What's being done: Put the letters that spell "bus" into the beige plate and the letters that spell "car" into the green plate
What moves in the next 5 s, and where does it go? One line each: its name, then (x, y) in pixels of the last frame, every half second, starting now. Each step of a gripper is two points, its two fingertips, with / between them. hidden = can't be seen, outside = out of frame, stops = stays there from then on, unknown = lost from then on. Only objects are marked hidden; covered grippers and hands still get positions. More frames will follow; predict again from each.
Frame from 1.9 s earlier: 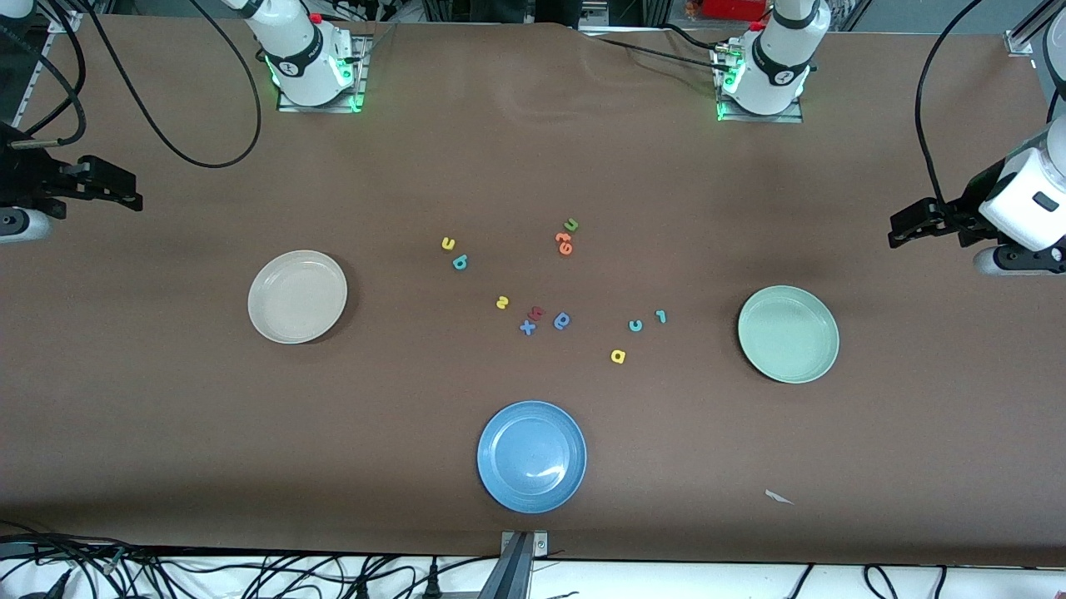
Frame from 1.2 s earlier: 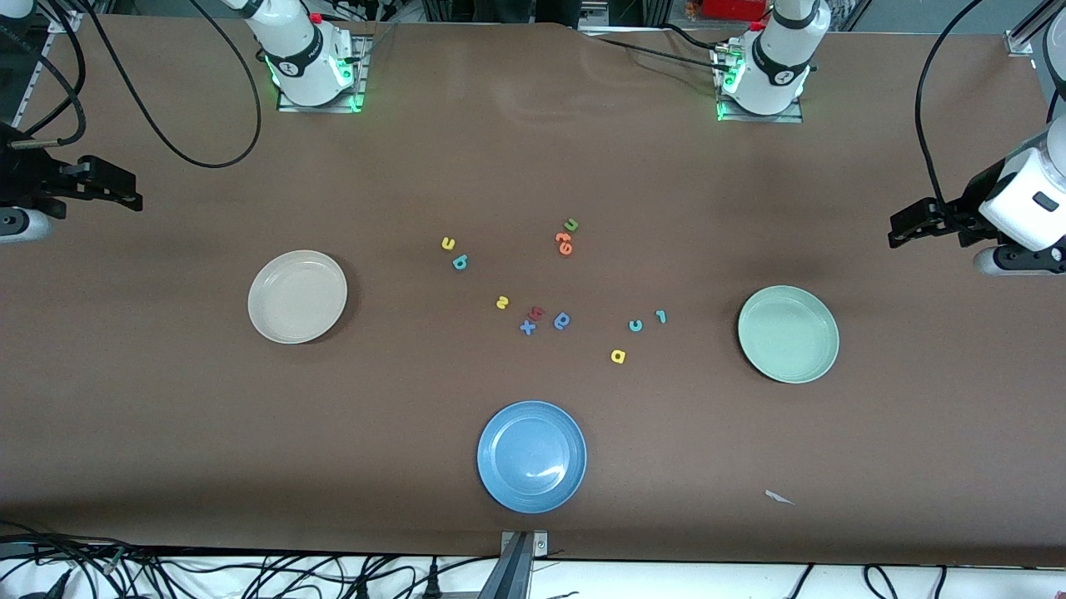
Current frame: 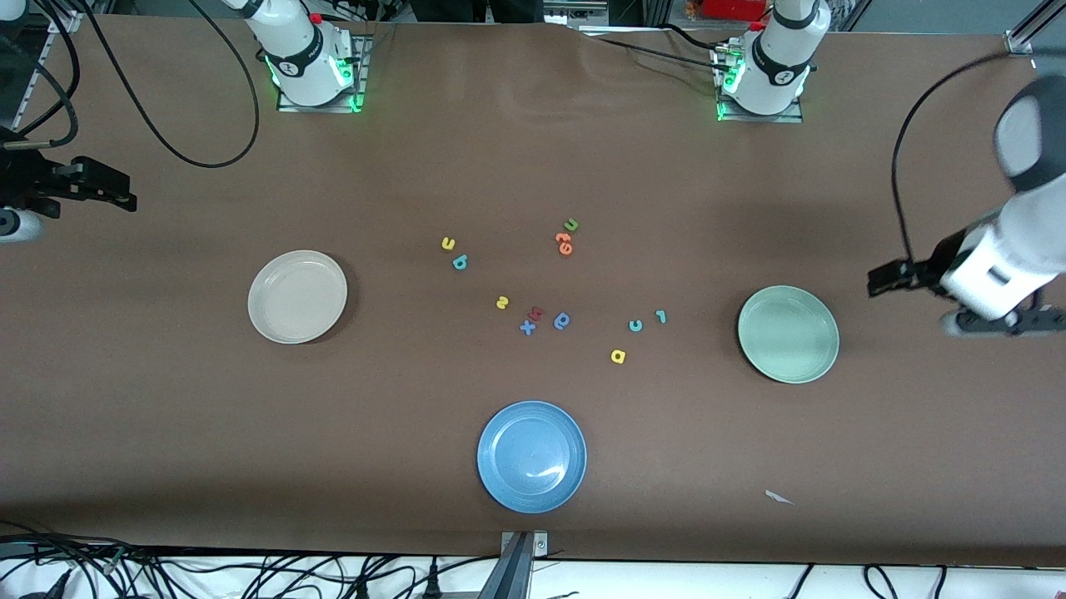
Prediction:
robot's left gripper: (870, 292)/(929, 290) (783, 341)/(833, 340) (667, 344)/(712, 338) (646, 324)/(687, 321) (650, 320)/(680, 317) (649, 315)/(671, 314) (653, 316)/(664, 315) (655, 316)/(663, 315) (691, 328)/(700, 329) (787, 335)/(796, 339) (749, 332)/(785, 342)
robot's right gripper: (62, 211)/(132, 205) (59, 210)/(128, 205) (53, 212)/(122, 207) (54, 215)/(123, 210) (78, 236)/(144, 230) (193, 291)/(251, 285) (316, 291)/(367, 291) (393, 292)/(440, 296) (441, 293)/(486, 297) (466, 306)/(509, 312) (473, 305)/(515, 312)

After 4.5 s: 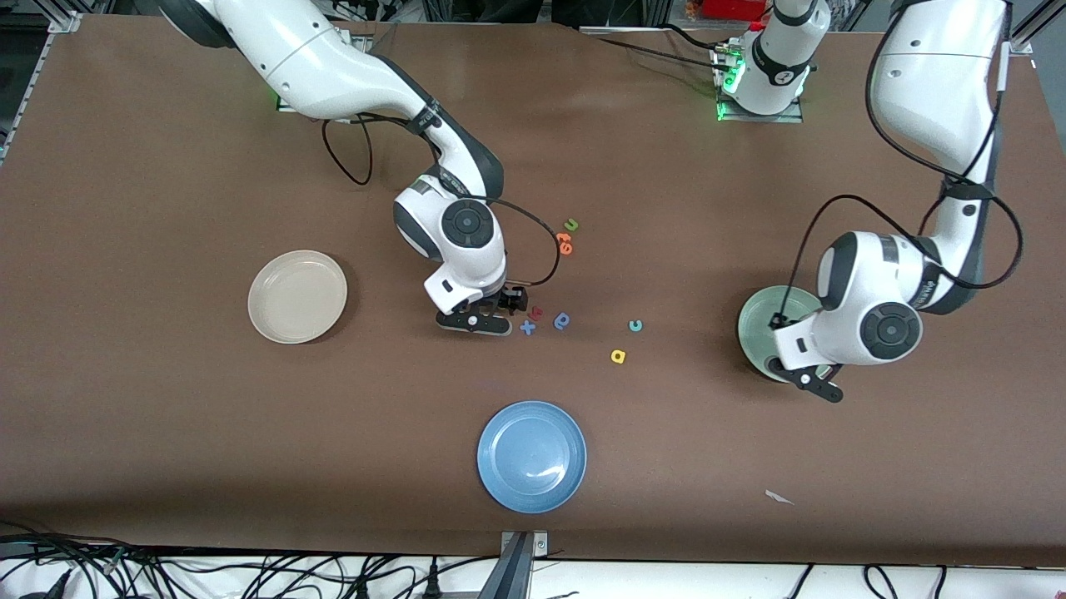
robot's left gripper: (787, 335)/(796, 339) (749, 332)/(785, 342) (650, 345)/(693, 340) (620, 338)/(659, 329) (621, 331)/(646, 326) (626, 330)/(644, 327) (625, 329)/(642, 326) (626, 327)/(638, 325) (646, 328)/(658, 327) (737, 336)/(751, 339) (778, 337)/(803, 350)
robot's right gripper: (466, 306)/(509, 312) (473, 305)/(515, 312) (478, 305)/(518, 311) (490, 311)/(508, 314) (497, 313)/(501, 314) (490, 312)/(507, 315) (488, 304)/(521, 310) (495, 303)/(520, 307) (501, 305)/(514, 306) (477, 313)/(490, 314) (357, 300)/(371, 297)

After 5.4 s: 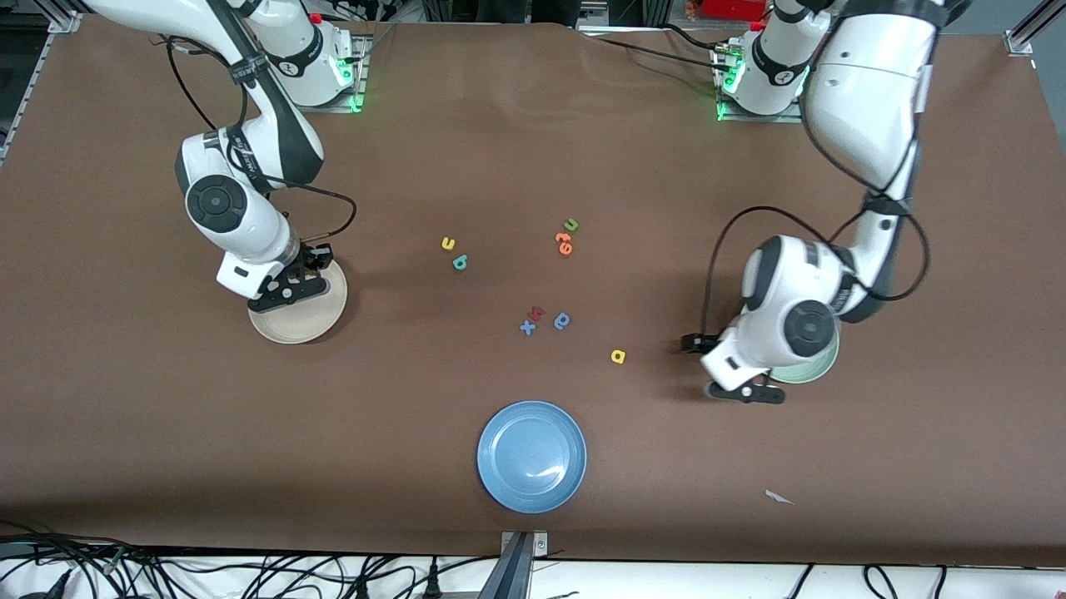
yellow letter a: (618, 356) (618, 356) (618, 356) hidden hidden hidden hidden hidden hidden (781, 355) (783, 356)
robot's left gripper: (691, 347)/(736, 352) (622, 362)/(664, 352) (606, 372)/(644, 352) (605, 368)/(633, 352) (609, 365)/(625, 355) (612, 364)/(624, 357) (634, 366)/(647, 360) (719, 359)/(734, 360) (788, 345)/(803, 352) (779, 343)/(826, 352) (839, 357)/(894, 357)
robot's right gripper: (302, 279)/(316, 275) (306, 273)/(321, 269) (294, 277)/(329, 266) (316, 271)/(360, 264) (388, 254)/(430, 253) (422, 239)/(463, 242) (422, 243)/(461, 246) (422, 243)/(460, 246) (426, 244)/(459, 246) (432, 246)/(456, 247) (437, 247)/(452, 247)

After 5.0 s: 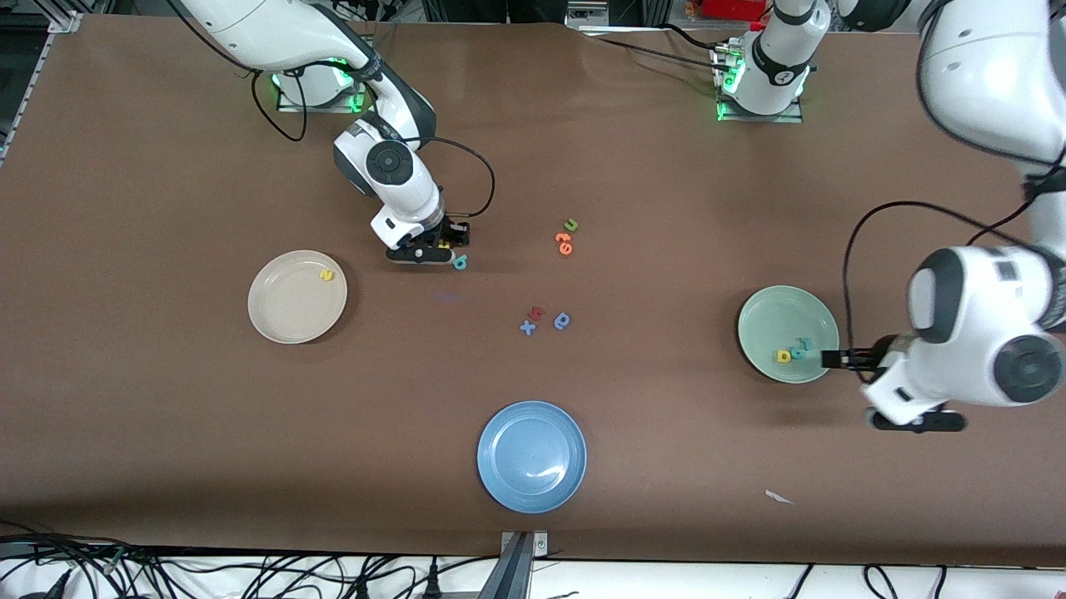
yellow letter u: (448, 243) hidden hidden hidden hidden hidden (293, 295) stops
robot's left gripper: (833, 357)/(887, 357) (859, 355)/(916, 354) (900, 349)/(962, 346) (926, 297)/(992, 295) (931, 279)/(1000, 279) (917, 262)/(986, 264) (908, 263)/(977, 266) stops
robot's right gripper: (436, 247)/(453, 247) (438, 247)/(451, 247) (418, 250)/(430, 250) (386, 256)/(398, 255) (312, 275)/(325, 272) (263, 288)/(275, 285) (260, 289)/(284, 283) (290, 284)/(323, 278) (364, 274)/(402, 272) (419, 266)/(456, 267) (439, 262)/(475, 265)

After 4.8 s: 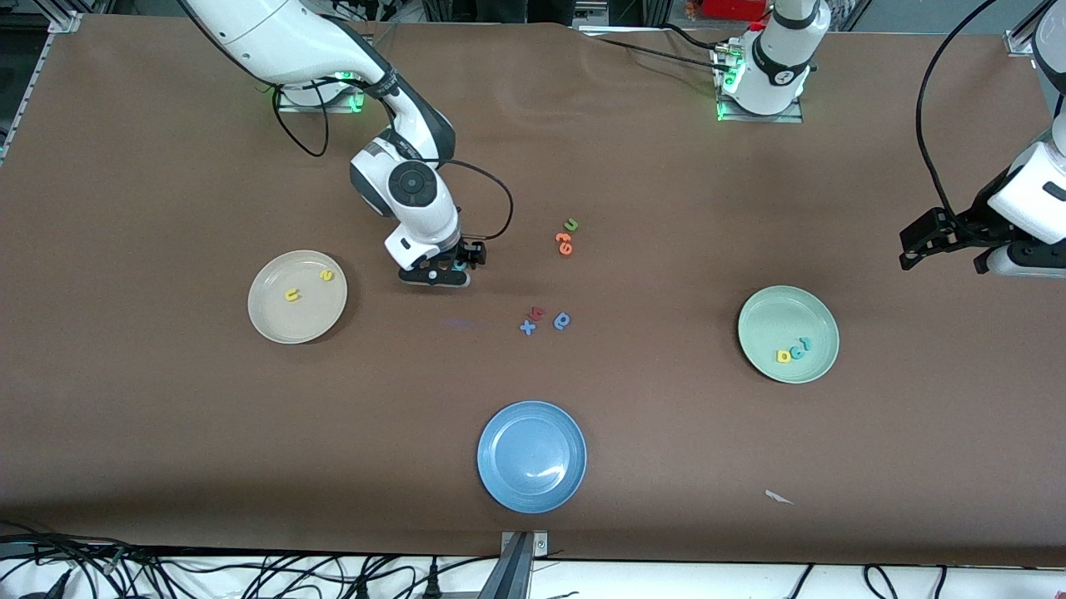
teal letter b: (460, 261) hidden hidden hidden hidden hidden hidden hidden (325, 313) stops
robot's right gripper: (434, 264)/(471, 267) (437, 263)/(472, 266) (441, 265)/(470, 267) (449, 267)/(465, 268) (450, 268)/(464, 268) (409, 281)/(423, 282) (300, 300)/(316, 298) (297, 298)/(313, 295) (287, 298)/(316, 293) (277, 300)/(315, 295) (255, 287)/(297, 283)

